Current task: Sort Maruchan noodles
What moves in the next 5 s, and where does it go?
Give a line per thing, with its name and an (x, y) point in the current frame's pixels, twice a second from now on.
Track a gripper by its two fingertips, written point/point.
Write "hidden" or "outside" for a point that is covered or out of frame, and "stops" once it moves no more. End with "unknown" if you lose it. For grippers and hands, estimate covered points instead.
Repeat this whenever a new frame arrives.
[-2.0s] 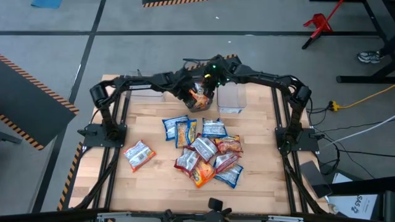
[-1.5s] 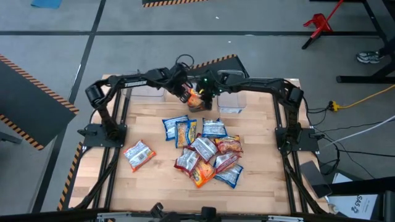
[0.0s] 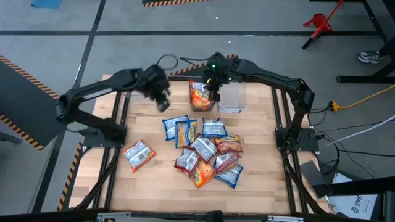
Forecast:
orange noodle packet: (139, 155) (139, 155) (139, 155) (139, 156) (139, 156) (141, 154) (150, 146) (158, 137) (179, 102) (196, 74) (203, 76)
robot's left gripper: (168, 100)/(168, 100) (153, 144)/(153, 149) (152, 149)/(153, 157) (153, 147)/(154, 157) (152, 149)/(152, 160) (149, 150)/(149, 154) (154, 151)/(154, 151) (167, 130)/(167, 130) (178, 92)/(178, 92) (199, 62)/(199, 63) (209, 66)/(209, 66)
robot's right gripper: (204, 88)/(204, 85) (202, 98)/(202, 92) (203, 100)/(201, 89) (203, 100)/(202, 90) (204, 101)/(203, 90) (206, 102)/(206, 92) (206, 103)/(205, 93) (205, 108)/(202, 99) (204, 100)/(202, 92) (218, 77)/(218, 67) (218, 76)/(219, 66)

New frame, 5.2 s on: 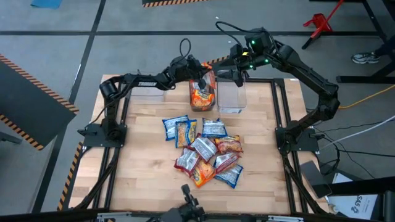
orange noodle packet: (206, 76) (206, 82) (203, 86) (203, 88) (202, 88) (203, 90) (203, 89) (202, 89) stops
robot's left gripper: (212, 69)/(212, 69) (212, 75)/(212, 75) (202, 79)/(203, 83) (193, 91)/(194, 95) (193, 84)/(195, 89) (203, 81)/(204, 85) (199, 91)/(200, 95) (203, 85)/(204, 89) (185, 107)/(185, 111) (182, 117)/(182, 125) (180, 121)/(180, 129)
robot's right gripper: (218, 76)/(220, 66) (219, 77)/(220, 67) (220, 80)/(221, 70) (220, 80)/(221, 70) (221, 80)/(221, 70) (221, 80)/(222, 70) (221, 80)/(222, 70) (222, 80)/(223, 70) (223, 83)/(224, 73) stops

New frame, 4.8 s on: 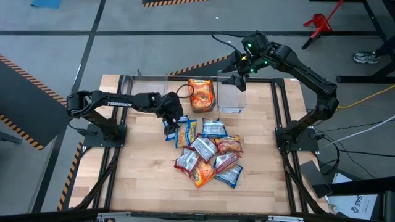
blue and yellow noodle packet: (186, 134) (186, 134) (186, 134) (187, 133) (186, 113) (165, 85) (154, 76) (153, 79) (154, 83) (155, 86) (156, 87)
robot's left gripper: (180, 120)/(180, 127) (182, 124)/(182, 131) (182, 128)/(183, 131) (186, 127)/(186, 127) (185, 110)/(185, 110) (164, 79)/(164, 79) (152, 70)/(152, 70) (152, 76)/(152, 76) (153, 81)/(153, 81) (156, 87)/(157, 87) (158, 87)/(162, 87)

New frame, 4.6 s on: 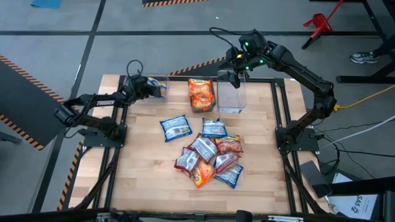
robot's left gripper: (157, 88)/(158, 88) (158, 85)/(162, 86) (159, 81)/(163, 82) (159, 93)/(159, 93) (162, 85)/(163, 85) (176, 95)/(178, 97) (165, 121)/(167, 125) (161, 120)/(164, 127) (163, 120)/(164, 127) (165, 122)/(166, 129) (166, 124)/(166, 125)

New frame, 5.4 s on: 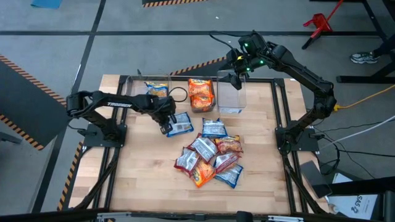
blue noodle packet with white label: (178, 125) (175, 117) (167, 95) (146, 85) (138, 81) (137, 86) (139, 89) (141, 90) stops
robot's left gripper: (168, 123)/(168, 123) (172, 114)/(172, 114) (165, 92)/(165, 92) (141, 81)/(141, 81) (138, 81)/(138, 81) (141, 84)/(141, 84) (145, 89)/(145, 89) (144, 88)/(144, 88) (141, 87)/(142, 86) (140, 79)/(144, 79) (140, 74)/(144, 74)
robot's right gripper: (219, 81)/(220, 71) (219, 81)/(219, 70) (219, 81)/(219, 70) (218, 80)/(219, 69) (217, 79)/(218, 68) (217, 79)/(218, 68) (218, 79)/(218, 68) (218, 79)/(218, 68) (218, 79)/(218, 68) (218, 79)/(218, 68) (204, 77)/(205, 68)

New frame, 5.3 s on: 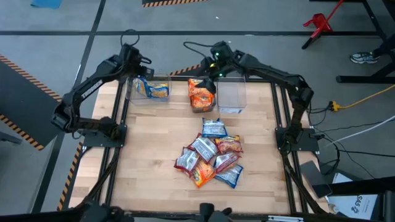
robot's left gripper: (143, 70)/(147, 72) (146, 72)/(149, 76) (149, 80)/(152, 86) (147, 82)/(149, 89) (145, 85)/(146, 90) (142, 91)/(142, 91) (143, 96)/(143, 96) (149, 90)/(149, 91) (157, 81)/(159, 84) (156, 77)/(159, 79) (145, 83)/(148, 86)
robot's right gripper: (195, 86)/(196, 77) (182, 84)/(183, 74) (185, 85)/(186, 75) (186, 86)/(187, 76) (188, 87)/(189, 77) (189, 88)/(190, 78) (189, 88)/(190, 79) (189, 88)/(190, 79) (190, 89)/(190, 79) (193, 92)/(193, 83) (193, 92)/(193, 83)

